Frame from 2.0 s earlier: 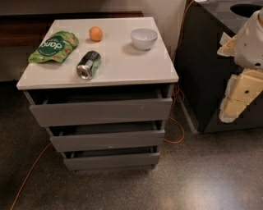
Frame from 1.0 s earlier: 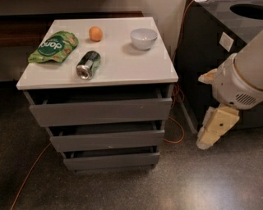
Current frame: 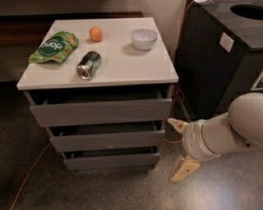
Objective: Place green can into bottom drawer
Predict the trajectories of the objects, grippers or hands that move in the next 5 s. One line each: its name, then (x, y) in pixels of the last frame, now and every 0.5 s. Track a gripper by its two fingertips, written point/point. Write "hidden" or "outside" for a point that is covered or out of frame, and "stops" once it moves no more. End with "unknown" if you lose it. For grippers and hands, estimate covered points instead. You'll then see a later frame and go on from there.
robot gripper: (169, 120)/(174, 180) (157, 130)/(162, 185) (156, 132)/(161, 185) (152, 137)/(157, 186) (149, 142)/(152, 186) (144, 145)/(148, 186) (139, 148)/(143, 186) (138, 151)/(143, 187) (137, 152)/(142, 187) (136, 154)/(142, 187) (136, 155)/(142, 187)

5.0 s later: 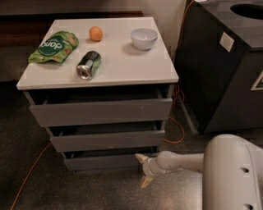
gray drawer: (112, 158) (112, 158) (112, 158) (112, 158) (112, 158) (112, 158) (112, 160) (112, 161) (112, 163) (112, 165) (112, 167)
robot gripper: (136, 155)/(142, 187) (136, 153)/(141, 185) (136, 150)/(140, 180) (136, 149)/(139, 175) (135, 151)/(137, 169) (135, 152)/(135, 165) (135, 155)/(136, 165) (135, 157)/(136, 168) (136, 161)/(136, 171) (135, 163)/(135, 174) (134, 169)/(135, 179)

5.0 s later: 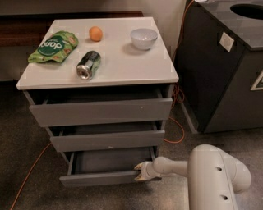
gray drawer: (112, 167) (112, 170) (111, 172) (111, 173) (111, 173) (111, 174) (111, 176) (111, 176) (111, 178) (112, 179) (112, 180)
robot gripper: (134, 169)/(135, 179) (133, 172)/(133, 183) (132, 176)/(132, 187) (132, 177)/(132, 189) (132, 179)/(132, 190) (132, 180)/(132, 191) (131, 183)/(131, 194) (131, 184)/(131, 195) (129, 187)/(129, 199) (129, 191)/(129, 202) (128, 191)/(128, 203)

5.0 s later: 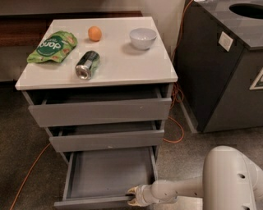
robot gripper: (128, 191)/(128, 203) (124, 185)/(125, 199) (120, 165)/(125, 205) (115, 158)/(122, 200) (109, 151)/(118, 194) (103, 144)/(115, 188) (100, 139)/(115, 183) (90, 125)/(113, 171) (77, 114)/(110, 159) (61, 102)/(104, 144) (42, 88)/(96, 125)

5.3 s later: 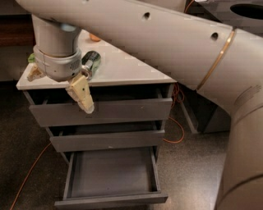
green can: (89, 65) (89, 65) (89, 65) (89, 65) (89, 65) (89, 65) (89, 65) (89, 65) (89, 65) (88, 65) (80, 67)
robot gripper: (29, 79)/(90, 112) (28, 76)/(90, 107) (27, 66)/(92, 91) (36, 61)/(96, 83) (45, 57)/(101, 75) (54, 53)/(107, 69) (64, 51)/(114, 66) (70, 52)/(114, 66) (75, 55)/(111, 67) (80, 57)/(104, 65) (73, 59)/(94, 67)

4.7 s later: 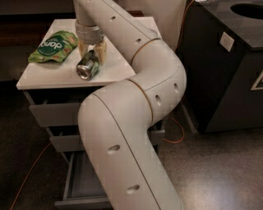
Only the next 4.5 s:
green can: (88, 65) (76, 69) (62, 78) (61, 96) (65, 114) (72, 122) (76, 127) (88, 139) (98, 153) (107, 164)
robot gripper: (82, 57)/(101, 64) (69, 60)/(91, 68) (55, 68)/(79, 77) (52, 86)/(79, 94) (56, 106)/(82, 112) (63, 114)/(88, 119) (67, 119)/(92, 123) (80, 131)/(102, 135) (91, 145)/(111, 148) (98, 156)/(118, 158)

